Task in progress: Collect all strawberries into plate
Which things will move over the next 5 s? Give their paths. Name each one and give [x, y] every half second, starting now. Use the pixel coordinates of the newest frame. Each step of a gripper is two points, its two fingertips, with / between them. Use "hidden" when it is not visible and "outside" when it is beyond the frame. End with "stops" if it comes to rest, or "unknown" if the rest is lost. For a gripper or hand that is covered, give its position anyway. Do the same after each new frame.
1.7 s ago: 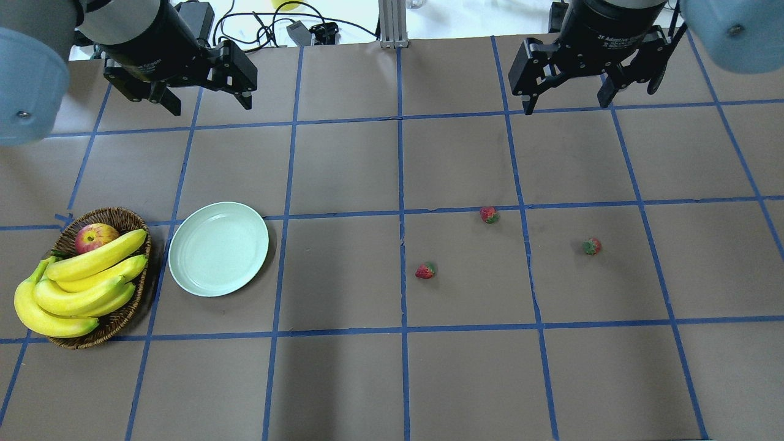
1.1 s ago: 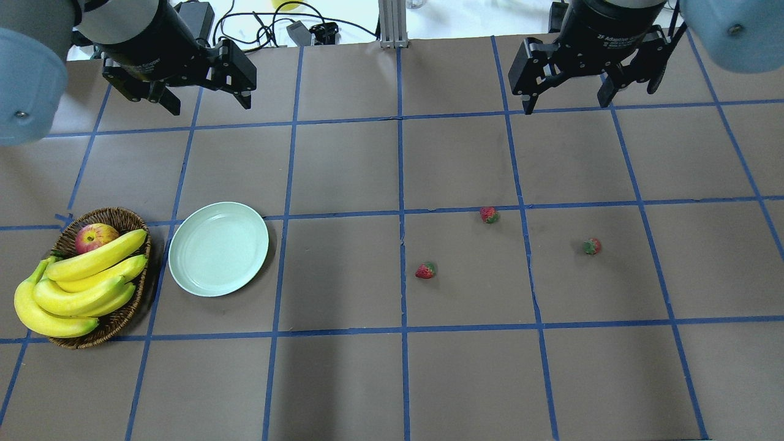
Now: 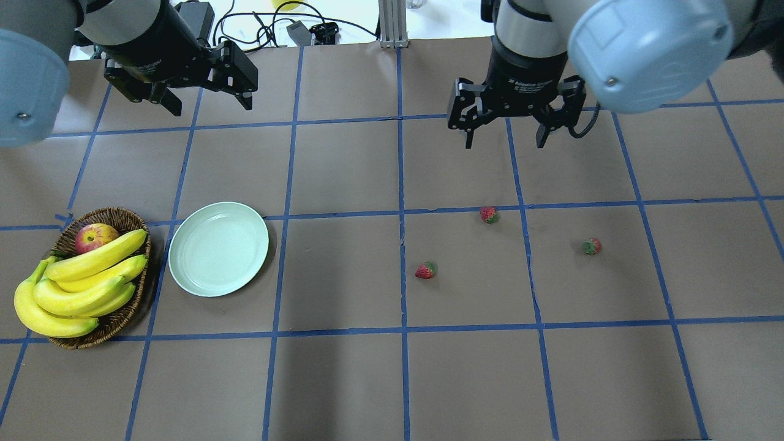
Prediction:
red strawberry: [425, 269] [425, 269] [425, 269] [425, 269] [425, 269] [412, 259] [399, 248] [374, 249] [356, 253] stops
robot's right gripper: [470, 145]/[535, 145] [422, 214]/[476, 218] [410, 254]/[456, 260] [406, 265]/[449, 271] [412, 274]/[439, 278] [415, 275]/[432, 277] [397, 254]/[414, 257] [354, 253]/[370, 256] [340, 254]/[365, 258] [359, 219]/[404, 225] [426, 192]/[471, 189]

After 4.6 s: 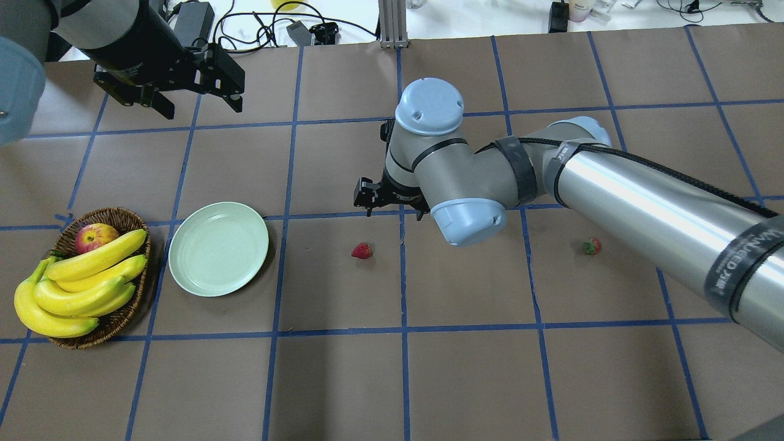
red strawberry: [361, 251] [361, 251] [361, 251] [361, 251] [361, 251] [361, 251] [361, 251] [358, 249] [336, 232] [273, 221] [237, 221]
red strawberry: hidden [489, 214] [489, 214] [489, 214] [489, 214] [487, 208] [479, 197] [461, 201] [432, 212] [384, 236] [362, 247]
robot's left gripper: [176, 114]/[238, 107] [189, 122]/[249, 115] [244, 159]/[296, 153] [304, 193]/[351, 190] [331, 225]/[373, 225] [336, 245]/[378, 246] [342, 247]/[380, 249] [353, 251]/[371, 252] [331, 232]/[347, 232] [268, 215]/[284, 215] [219, 220]/[234, 220]
robot's right gripper: [369, 213]/[415, 218] [433, 192]/[477, 188] [461, 208]/[501, 200] [470, 217]/[500, 210] [477, 218]/[500, 213] [481, 214]/[495, 211] [473, 203]/[487, 201] [456, 203]/[470, 203] [425, 213]/[439, 215] [375, 237]/[389, 240] [351, 248]/[365, 252]

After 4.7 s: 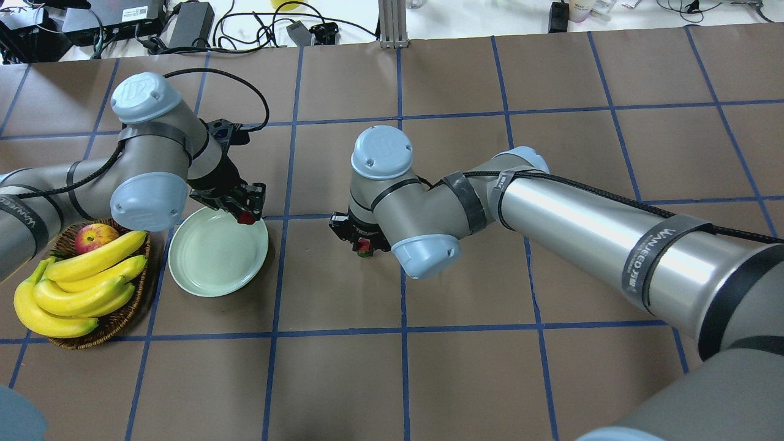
red strawberry: [246, 217] [230, 223] [214, 230] [200, 235] stops
red strawberry: [364, 246] [361, 247] [359, 248] [356, 249] [356, 249] [356, 249] [338, 233] [306, 205] [229, 201] [206, 220] [231, 219]
red strawberry with green top: hidden hidden hidden [590, 246] [590, 246] [590, 246] [585, 239] [576, 226] [470, 218] [372, 242] [356, 254]
robot's left gripper: [245, 217]/[261, 217] [207, 223]/[223, 224] [192, 218]/[221, 220] [238, 206]/[276, 205] [305, 227]/[343, 220] [333, 249]/[369, 238] [346, 253]/[366, 247] [315, 214]/[330, 212] [229, 202]/[244, 202] [198, 221]/[214, 222] [181, 220]/[214, 223]
robot's right gripper: [358, 246]/[372, 250] [347, 238]/[369, 244] [415, 200]/[460, 204] [528, 200]/[570, 199] [566, 224]/[608, 224] [571, 245]/[611, 245] [582, 248]/[599, 249] [573, 232]/[590, 234] [467, 218]/[483, 222] [359, 243]/[374, 248] [336, 240]/[366, 251]

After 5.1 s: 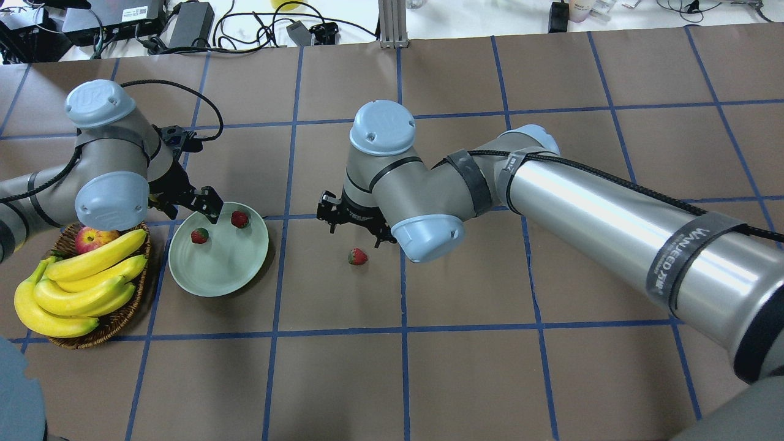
red strawberry with green top: [358, 256] [358, 256] [358, 256] [358, 256] [358, 256] [346, 244] [334, 232] [312, 219] [233, 202] [221, 229] [209, 255]
robot's left gripper: [179, 217]/[215, 220] [209, 204]/[246, 206] [291, 218]/[329, 214] [334, 247]/[371, 242] [341, 257]/[374, 252] [351, 256]/[368, 254] [354, 250]/[370, 247] [304, 218]/[321, 216] [231, 203]/[247, 203] [210, 221]/[229, 222] [198, 219]/[236, 219]
robot's right gripper: [338, 228]/[377, 241] [428, 172]/[483, 180] [509, 139]/[575, 135] [536, 112]/[604, 102] [531, 105]/[598, 96] [530, 101]/[598, 92] [530, 101]/[598, 91] [525, 102]/[593, 93] [524, 104]/[591, 95] [519, 105]/[585, 97] [513, 105]/[579, 98]

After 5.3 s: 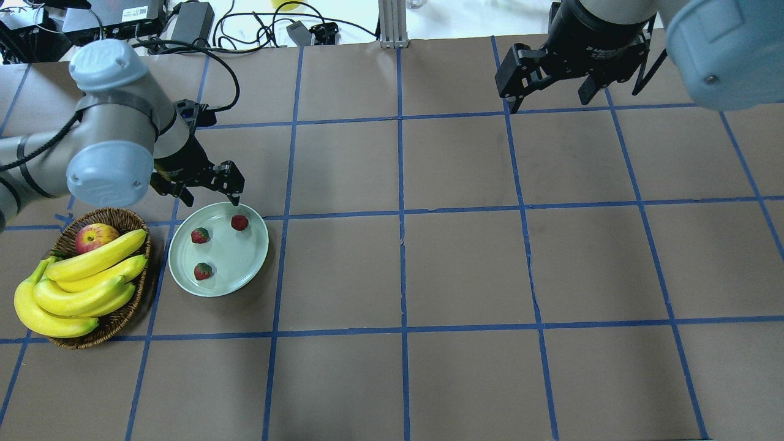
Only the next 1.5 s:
robot's left gripper: [195, 202]/[238, 201] [205, 140]/[259, 139] [179, 106]/[240, 104] [149, 102]/[211, 97]

